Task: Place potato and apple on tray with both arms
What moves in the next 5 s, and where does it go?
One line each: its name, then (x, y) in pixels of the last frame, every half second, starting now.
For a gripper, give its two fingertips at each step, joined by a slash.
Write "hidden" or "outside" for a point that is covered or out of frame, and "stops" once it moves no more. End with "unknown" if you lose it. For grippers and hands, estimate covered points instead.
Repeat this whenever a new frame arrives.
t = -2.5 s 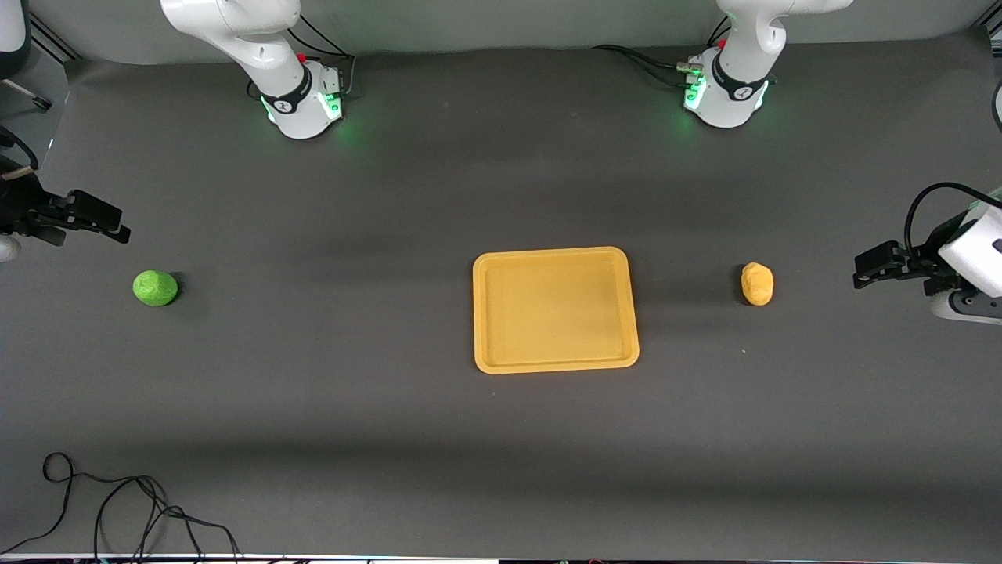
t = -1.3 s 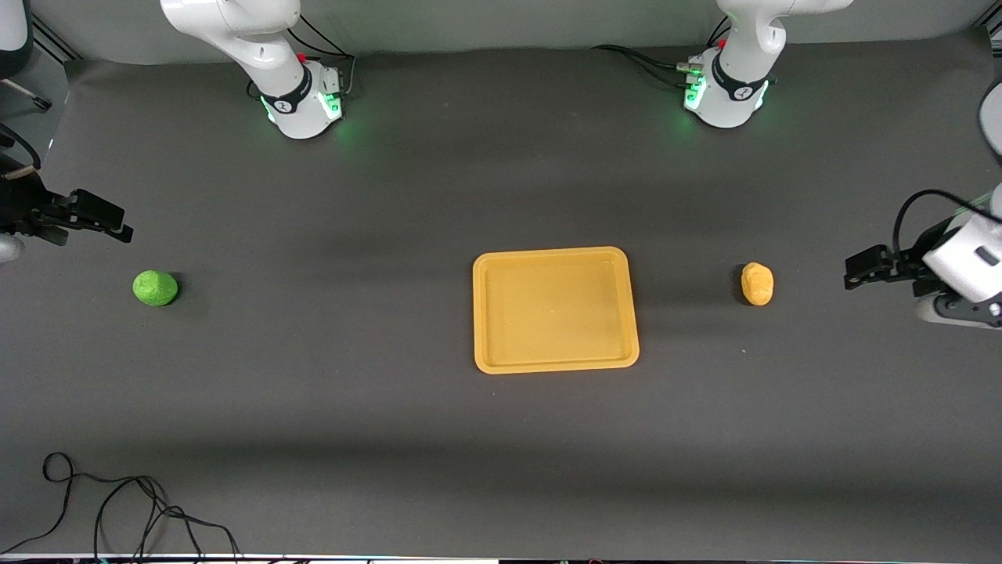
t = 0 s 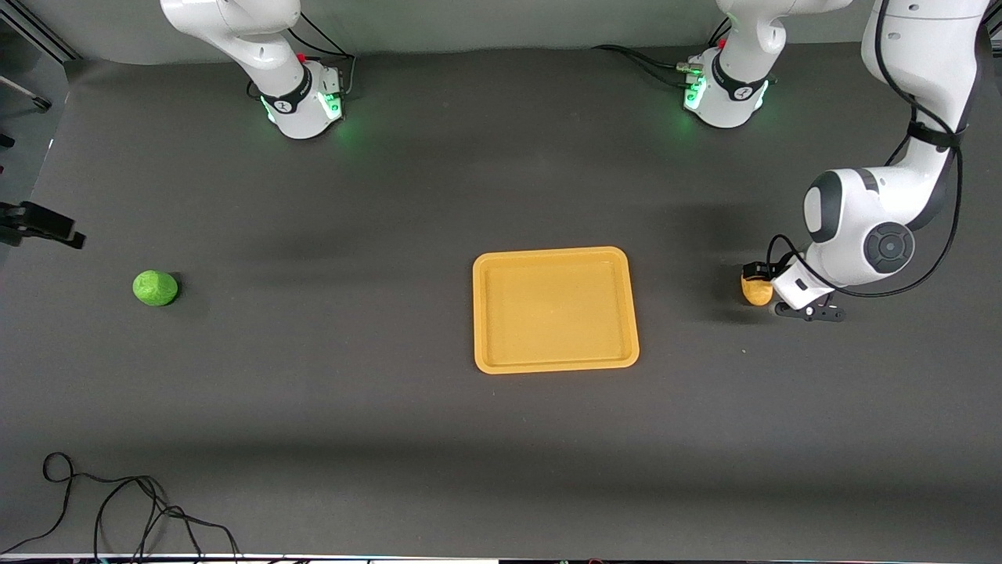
yellow potato: (756, 285) (764, 293) (724, 298) (679, 300) (634, 303) (611, 304) stops
green apple: (155, 287) (155, 287) (155, 287) (155, 287) (155, 287) (153, 288) (150, 291) (131, 303) (50, 291) (196, 316) (437, 299)
robot's left gripper: (748, 275)/(785, 278) (756, 284)/(778, 286) (713, 290)/(737, 289) (602, 287)/(624, 285) (602, 295)/(624, 292) (594, 305)/(631, 301) (679, 309)/(728, 304) (835, 278)/(893, 280) (845, 258)/(908, 263) (853, 251)/(917, 256) (848, 251)/(913, 256)
robot's right gripper: (25, 240)/(82, 243) outside/(30, 217) outside/(47, 207) (41, 242)/(89, 237) (95, 271)/(135, 264) (121, 283)/(159, 278) (141, 289)/(168, 284) (122, 308)/(149, 301) (28, 292)/(66, 283) (179, 317)/(217, 312) (435, 289)/(470, 294)

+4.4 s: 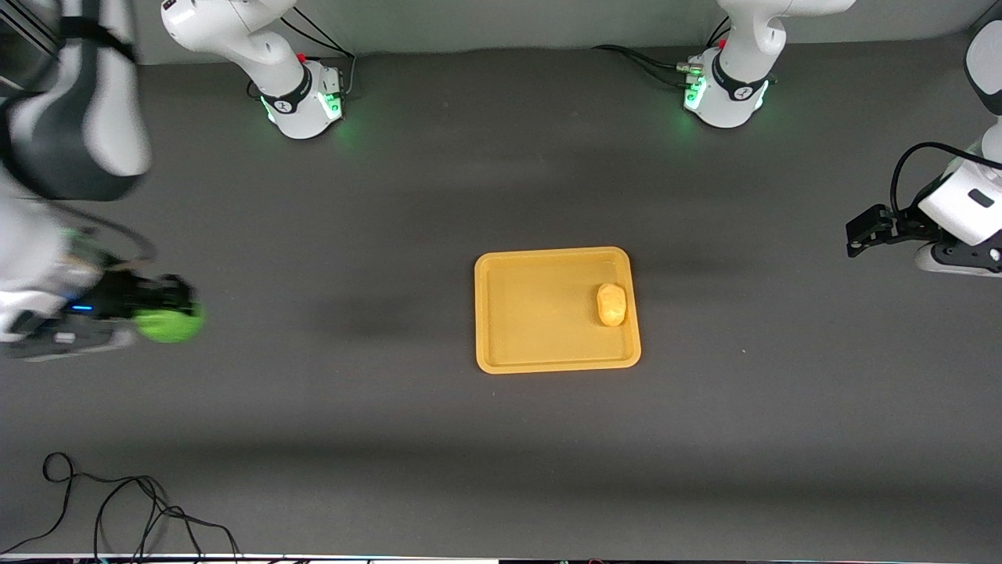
green apple: (168, 318) (437, 299) hidden hidden (546, 307) stops
robot's left gripper: (852, 251)/(917, 256) (851, 251)/(915, 256) (836, 250)/(900, 256) (837, 251)/(900, 257) (840, 252)/(904, 257) (841, 252)/(905, 258) (839, 252)/(904, 257) (840, 253)/(905, 258) (839, 253)/(903, 258) (838, 254)/(902, 259) (834, 260)/(896, 265)
robot's right gripper: (153, 317)/(191, 311) (411, 296)/(447, 299) (534, 251)/(567, 252) (539, 285)/(568, 287) (531, 306)/(559, 308) (528, 297)/(572, 300) (453, 242)/(510, 248) (305, 229)/(367, 233) (139, 234)/(197, 238) (58, 246)/(115, 247) (74, 244)/(134, 241)

